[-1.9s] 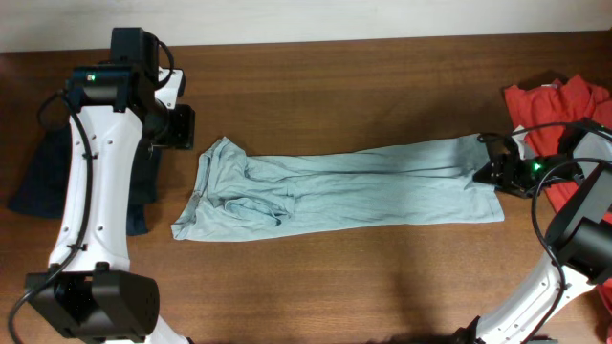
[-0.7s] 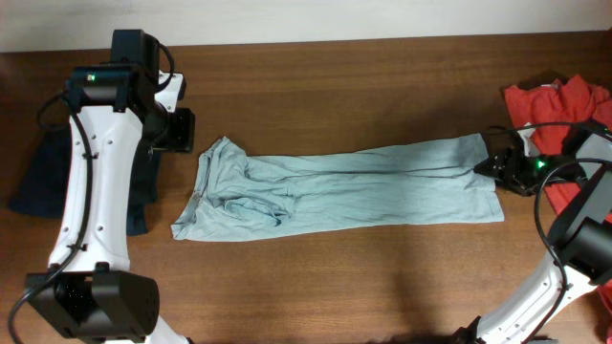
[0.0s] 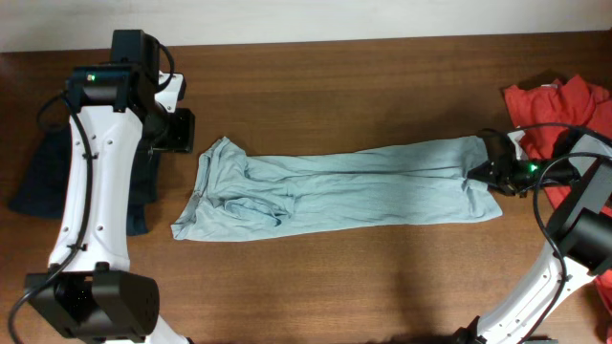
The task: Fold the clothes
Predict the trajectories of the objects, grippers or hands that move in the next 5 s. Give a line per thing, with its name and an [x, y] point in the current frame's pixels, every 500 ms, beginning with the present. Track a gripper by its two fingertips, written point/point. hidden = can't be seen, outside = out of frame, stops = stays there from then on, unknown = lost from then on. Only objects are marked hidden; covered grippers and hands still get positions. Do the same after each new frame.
light blue garment: [337, 189] [355, 193] [373, 190] [355, 191] [328, 191] [321, 191] stops
robot's left gripper: [161, 142]/[191, 143] [161, 142]/[191, 143] [160, 131]/[190, 132] [124, 105]/[157, 103] [114, 104]/[147, 100] stops
robot's right gripper: [469, 177]/[474, 182] [503, 186]/[503, 186] [538, 163]/[539, 163] [449, 154]/[449, 154] [332, 158]/[333, 158] [297, 160]/[298, 160] [267, 174]/[280, 169] [316, 161]/[325, 160] [274, 208]/[279, 206] [285, 181]/[291, 179] [303, 183]/[308, 182]

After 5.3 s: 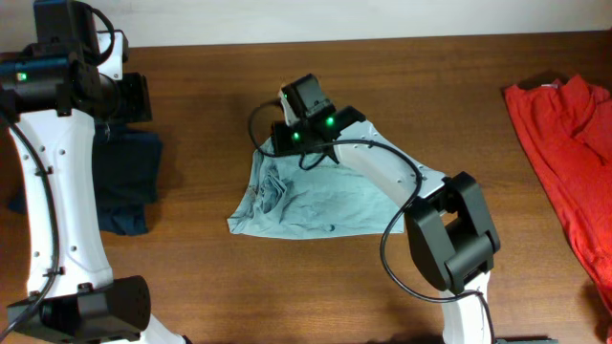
robot's left gripper: [115, 108]/[148, 105] [115, 108]/[148, 105] [115, 107]/[148, 103] [116, 110]/[149, 106] [116, 111]/[149, 107] [128, 113]/[160, 110] [253, 116]/[267, 123] [269, 148]/[280, 154] [242, 151]/[246, 152] [221, 130]/[239, 134] [245, 153]/[264, 155]
robot's right gripper: [272, 141]/[276, 141] [320, 156]/[322, 156] [278, 159]/[282, 158] [304, 167]/[307, 167] [260, 202]/[262, 201] [265, 204]/[265, 203] [359, 173]/[361, 173] [382, 200]/[384, 200] [385, 216]/[386, 216] [378, 215]/[385, 215] [365, 174]/[382, 173]

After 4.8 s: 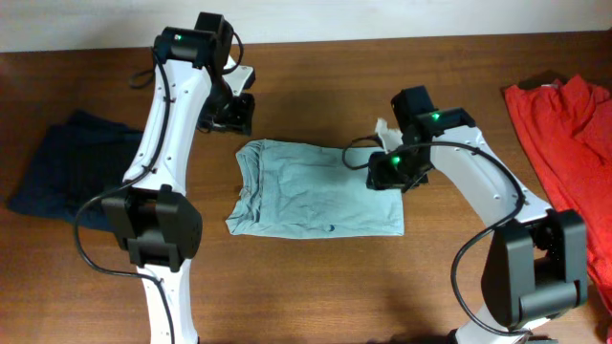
light blue garment: [318, 190] [318, 191] [316, 196] [311, 204] [297, 204] stops
robot's left gripper: [231, 131]/[251, 134] [262, 190]/[279, 194] [265, 209]/[265, 209] [256, 217]/[257, 217] [244, 216]/[246, 216] [237, 184]/[256, 188] [246, 150]/[265, 156] [253, 166]/[255, 167] [238, 159]/[238, 159] [223, 143]/[235, 145] [222, 131]/[229, 132]
robot's right gripper: [368, 184]/[384, 184] [364, 168]/[382, 168] [365, 167]/[380, 168] [381, 167]/[381, 167] [398, 174]/[399, 174] [397, 185]/[403, 186] [366, 203]/[375, 203] [370, 223]/[375, 222] [381, 223]/[381, 223] [370, 220]/[384, 220] [374, 183]/[405, 186]

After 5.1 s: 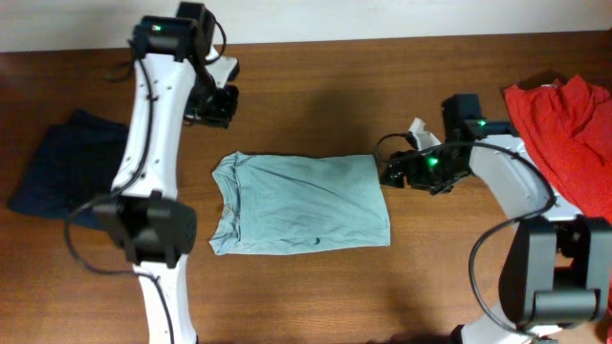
light blue garment: [301, 204] [301, 204] [312, 203] [367, 202] [364, 203] [337, 213] [329, 214] [318, 219] [324, 215] [306, 221] [292, 226]
robot's left gripper: [220, 123]/[228, 124] [160, 95]/[183, 99] stops
robot's right gripper: [381, 181]/[410, 185] [365, 194]/[388, 197] [359, 196]/[365, 197] [438, 173]/[444, 173] [367, 178]/[373, 177] [333, 198]/[338, 196] [337, 184]/[342, 182] [308, 207]/[312, 205] [354, 182]/[358, 180] [278, 208]/[284, 204] [270, 238]/[279, 232]

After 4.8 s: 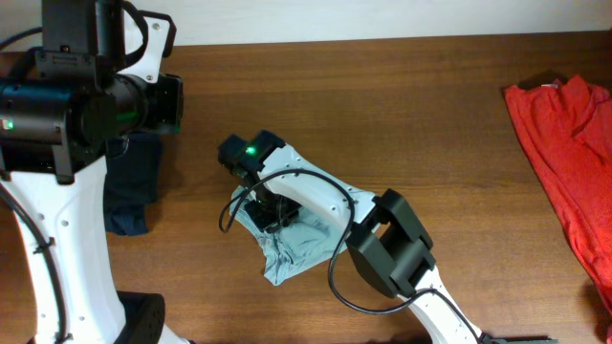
robot's left gripper: [158, 94]/[186, 99] [158, 94]/[186, 99] [158, 94]/[186, 99] [158, 94]/[186, 99] [155, 91]/[183, 95] [151, 88]/[183, 93] [177, 101]/[212, 107] [232, 164]/[253, 168] [232, 175]/[253, 179] [239, 196]/[255, 199] [246, 191]/[246, 191]
robot's right gripper: [276, 232]/[282, 228] [264, 242]/[278, 233] [237, 252]/[252, 243] [295, 204]/[309, 199] [285, 259]/[293, 254] [276, 251]/[283, 247] [336, 139]/[350, 136] [325, 164]/[340, 159] [326, 196]/[355, 182] [321, 218]/[348, 216] [320, 234]/[329, 234]

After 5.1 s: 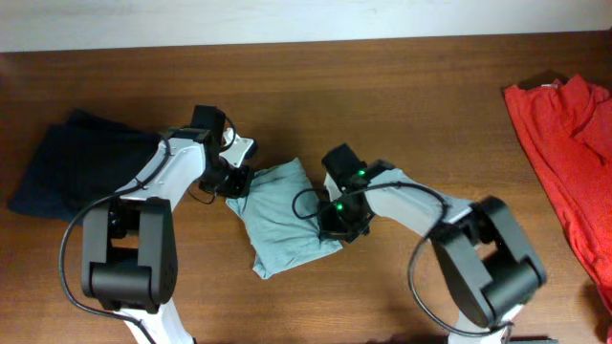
light blue garment: [284, 219] [294, 219] [294, 219] [294, 219] [295, 219] [298, 216] [299, 214] [299, 214] [313, 206] [349, 195] [349, 195]
robot's left gripper: [245, 191]/[245, 191] [234, 190]/[238, 191] [229, 168]/[237, 168] [261, 212]/[266, 212] [269, 256]/[274, 256] [271, 262]/[275, 262] [258, 224]/[265, 225] [223, 142]/[260, 148] [219, 148]/[256, 154] [216, 148]/[259, 155] [242, 158]/[286, 165]
robot's right gripper: [322, 238]/[325, 239] [336, 235]/[338, 236] [323, 192]/[339, 189] [315, 181]/[327, 179] [307, 184]/[318, 184] [319, 172]/[335, 174] [338, 162]/[353, 165] [340, 223]/[341, 222] [349, 230]/[349, 230] [401, 168]/[402, 168] [373, 156]/[382, 155]

